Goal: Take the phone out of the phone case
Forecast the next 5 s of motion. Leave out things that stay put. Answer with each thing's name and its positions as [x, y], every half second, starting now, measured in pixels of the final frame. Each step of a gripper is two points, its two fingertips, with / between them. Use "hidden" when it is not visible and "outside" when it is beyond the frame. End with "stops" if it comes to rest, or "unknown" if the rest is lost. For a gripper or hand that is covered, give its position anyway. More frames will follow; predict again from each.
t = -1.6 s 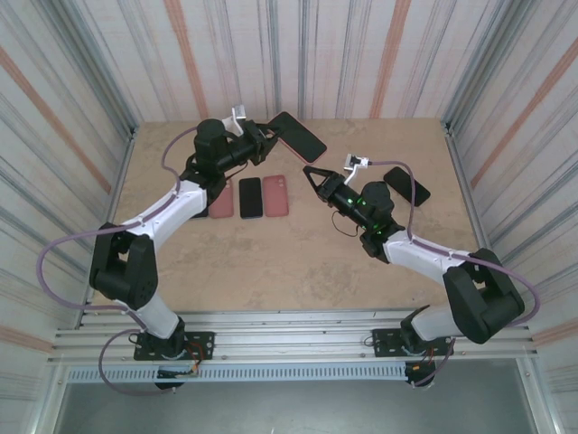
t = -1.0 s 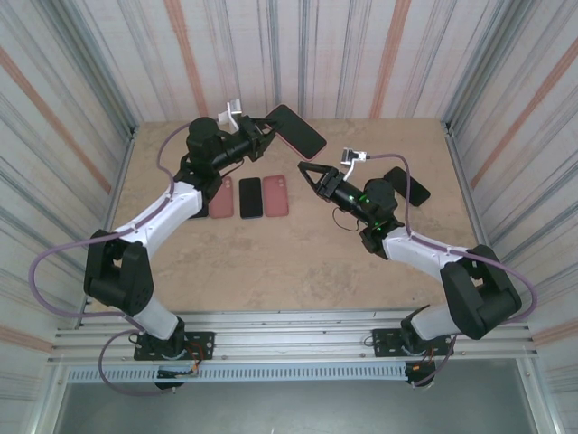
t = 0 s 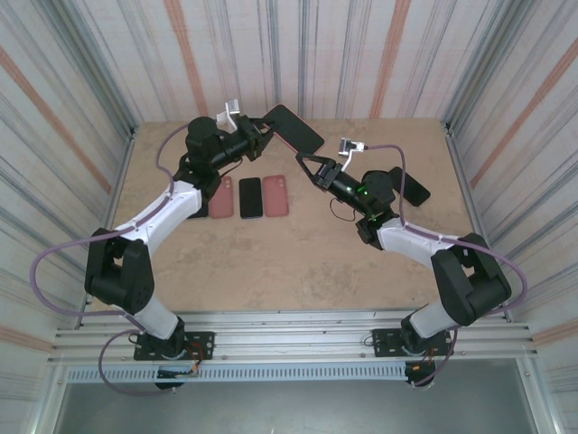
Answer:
black smartphone: [293, 130] [293, 131] [294, 132] [294, 133] [291, 130] [287, 141] [284, 152] [283, 156] [282, 158] stops
pink phone case: [293, 131] [293, 132] [294, 133] [294, 134] [291, 130] [287, 141] [284, 151] [283, 156] [282, 157] stops
robot's left gripper: [279, 123]/[279, 121] [278, 123]/[278, 121] [279, 124]/[279, 122] [280, 125]/[280, 123] [277, 118]/[278, 117] [279, 123]/[279, 124] [277, 139]/[276, 140] [277, 140]/[276, 141] [277, 141]/[277, 143] stops
robot's right gripper: [298, 156]/[298, 157] [298, 158]/[299, 159] [299, 162]/[299, 162] [300, 166]/[301, 166] [315, 167]/[321, 169] [311, 179]/[319, 169] [305, 191]/[308, 182] [299, 192]/[300, 186] [297, 193]/[297, 190] [297, 198]/[297, 195] [295, 198]/[295, 195]

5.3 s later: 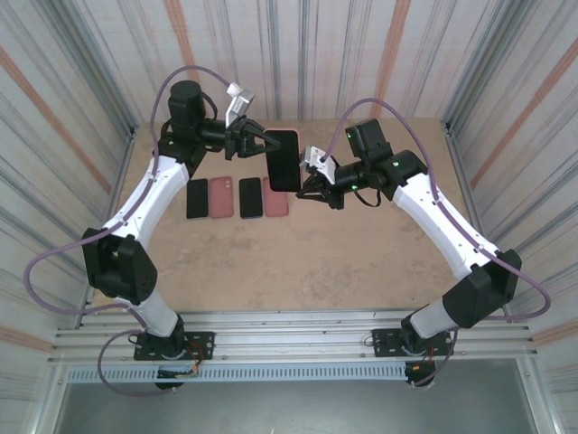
black smartphone: [283, 161] [288, 161] [296, 159] [304, 158] [308, 162] [311, 164] [315, 159] [323, 158] [327, 161] [331, 160] [337, 156]
pink phone case: [283, 160] [288, 161] [296, 159] [304, 158] [308, 163] [312, 165] [316, 163] [324, 162] [328, 166] [333, 167] [339, 166]
robot's left gripper: [281, 145]/[280, 146] [288, 144]/[287, 145] [297, 146]/[296, 147] [300, 140]/[300, 140] [302, 145]/[302, 144] [305, 146]/[307, 140] [295, 150]/[301, 140] [310, 188]/[319, 176] [319, 180]/[324, 169] [316, 169]/[319, 162] [325, 160]/[326, 158]
robot's right gripper: [297, 196]/[298, 193] [303, 193]/[303, 190] [302, 179]/[304, 171] [309, 180]/[312, 177] [314, 179]/[315, 179] [317, 179]/[317, 179] [323, 171]/[323, 172] [329, 170]/[329, 170] [328, 172]/[329, 172] [327, 173]/[327, 173] [333, 170]/[333, 170]

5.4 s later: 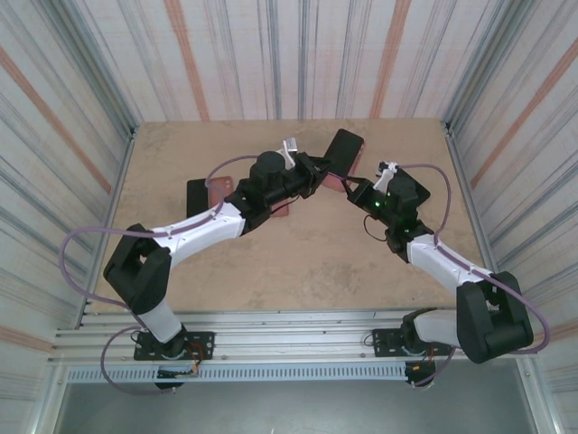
black smartphone: [342, 154] [319, 160] [312, 185] [309, 189] [306, 192] stops
pink phone case: [344, 165] [349, 179] [346, 187] [346, 191] [346, 195] [346, 199] [344, 201] [337, 197] [331, 194] stops
robot's left gripper: [331, 161]/[332, 160] [313, 168]/[314, 166] [309, 191]/[309, 190] [305, 197]/[306, 196] [303, 204]/[307, 195] [295, 208]/[302, 197] [293, 210]/[305, 196] [291, 196]/[307, 182] [286, 184]/[303, 170] [282, 187]/[299, 174] [278, 184]/[295, 171]
robot's right gripper: [342, 179]/[343, 179] [349, 191]/[349, 192] [347, 199]/[348, 200] [347, 201]/[348, 202] [348, 207]/[349, 207] [348, 211]/[348, 212] [347, 214]/[348, 215] [340, 207]/[341, 207] [334, 203]/[336, 203] [332, 200]/[343, 202] [352, 190]/[372, 191]

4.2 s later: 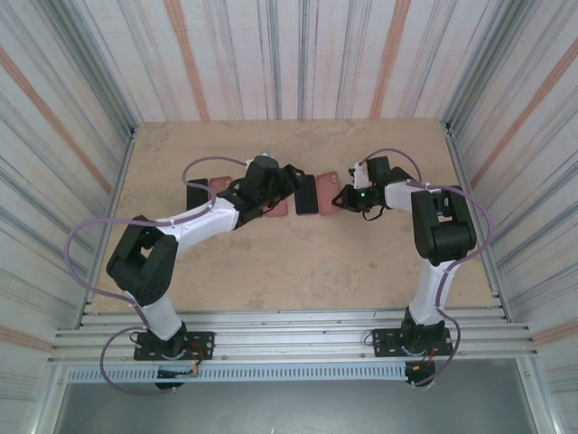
smartphone in black case: [406, 186] [406, 186] [406, 186] [406, 186] [406, 186] [406, 186] [406, 186] [405, 186] [399, 175] [374, 174] [356, 178]
robot's left gripper: [285, 187]/[302, 173] [279, 186]/[297, 173] [277, 183]/[297, 170] [293, 178]/[313, 169] [299, 180]/[317, 171] [300, 179]/[318, 170] [300, 180]/[319, 171] [304, 183]/[324, 175] [316, 180]/[336, 171] [334, 170]/[352, 163] [341, 165]/[353, 159]
robot's right gripper: [332, 202]/[337, 204] [335, 199]/[351, 202] [368, 185]/[392, 184] [389, 186]/[414, 177] [395, 188]/[418, 177] [394, 192]/[415, 181] [395, 193]/[413, 182] [395, 190]/[411, 182] [392, 176]/[410, 174] [364, 173]/[380, 171] [346, 181]/[362, 179]

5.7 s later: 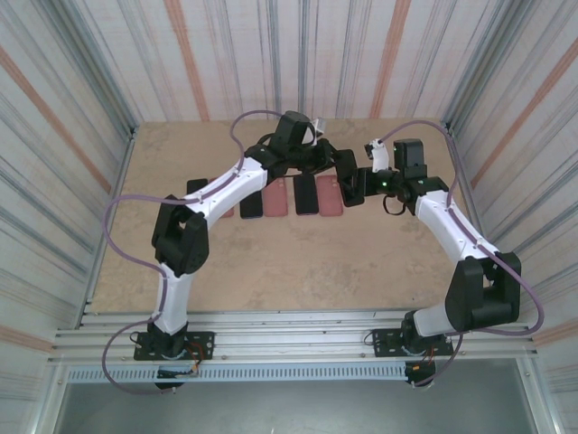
smartphone in black case: [349, 178] [342, 174] [305, 154] [307, 146] [307, 144] [306, 137] [307, 135] [308, 133] [306, 129] [305, 129] [305, 138]
robot's left gripper: [339, 160]/[343, 159] [333, 156]/[335, 155] [295, 139]/[296, 138] [295, 130]/[296, 129] [293, 130]/[294, 128] [293, 124]/[294, 122] [293, 126]/[293, 124] [292, 123]/[293, 121] [289, 123]/[289, 120] [287, 118]/[287, 116] [290, 122]/[291, 121]
robot's right gripper: [339, 180]/[356, 178] [332, 178]/[353, 175] [322, 175]/[344, 176] [313, 175]/[324, 181] [308, 166]/[311, 169] [307, 163]/[308, 164] [311, 161]/[312, 163] [311, 158]/[312, 159] [312, 157]/[312, 158] [312, 154]/[313, 154] [318, 168]/[327, 167]

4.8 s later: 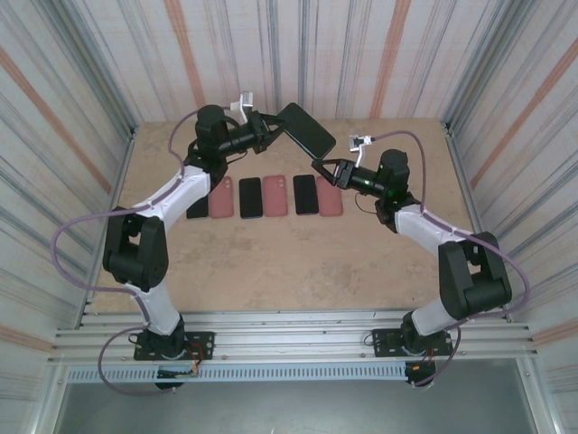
smartphone in black case: [306, 131] [301, 150] [297, 159] [293, 166] [292, 167] [290, 168] [287, 167] [285, 166] [286, 167] [289, 162] [293, 153]
robot's left gripper: [289, 122]/[289, 120] [290, 133]/[290, 134] [287, 149]/[287, 151] [284, 150]/[284, 152] [284, 151]/[283, 153] [282, 152]/[282, 154] [282, 151]/[281, 153] [279, 149]/[278, 151] [280, 148]/[279, 149] [281, 140]/[281, 140] [284, 135]/[284, 135]
robot's right gripper: [314, 163]/[319, 164] [324, 176]/[335, 169] [315, 195]/[321, 184] [310, 196]/[312, 190] [309, 197]/[309, 194] [306, 199]/[306, 196] [306, 196]/[306, 193] [305, 189]/[306, 186] [302, 192]/[304, 185] [299, 198]/[302, 191] [303, 190]/[308, 186]

